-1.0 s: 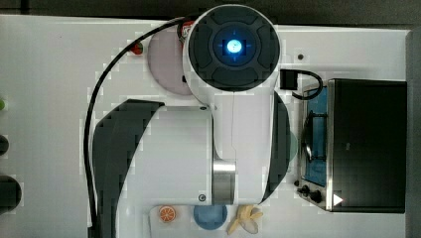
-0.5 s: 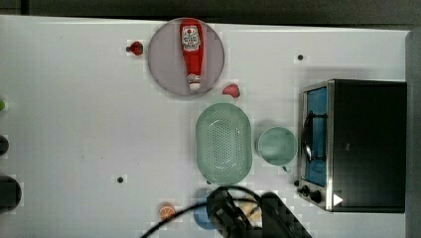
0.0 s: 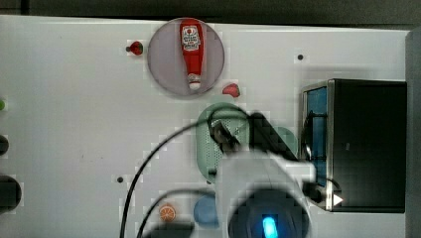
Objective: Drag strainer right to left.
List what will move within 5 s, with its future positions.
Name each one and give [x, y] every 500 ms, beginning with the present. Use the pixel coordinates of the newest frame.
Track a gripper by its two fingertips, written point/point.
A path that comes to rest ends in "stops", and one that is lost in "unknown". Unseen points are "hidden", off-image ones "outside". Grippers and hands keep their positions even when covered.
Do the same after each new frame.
green oval strainer: [224, 143] [224, 143] [224, 143] [218, 144] [206, 145] [194, 146] [175, 148] [147, 150] [129, 143] [111, 140] [102, 140]
gripper: [250, 172]/[223, 138] [231, 164]/[219, 135] [223, 148]/[216, 121] [216, 149]/[211, 123] [197, 151]/[193, 125] [182, 154]/[181, 127] [149, 155]/[149, 129] [126, 161]/[125, 134] [107, 152]/[107, 125] [92, 150]/[93, 124] [81, 150]/[83, 124]

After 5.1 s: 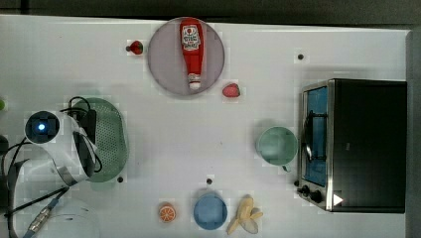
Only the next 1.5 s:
gripper: [81, 151]/[82, 124] [77, 155]/[77, 129] [98, 141]/[89, 112] [187, 103]/[166, 62]

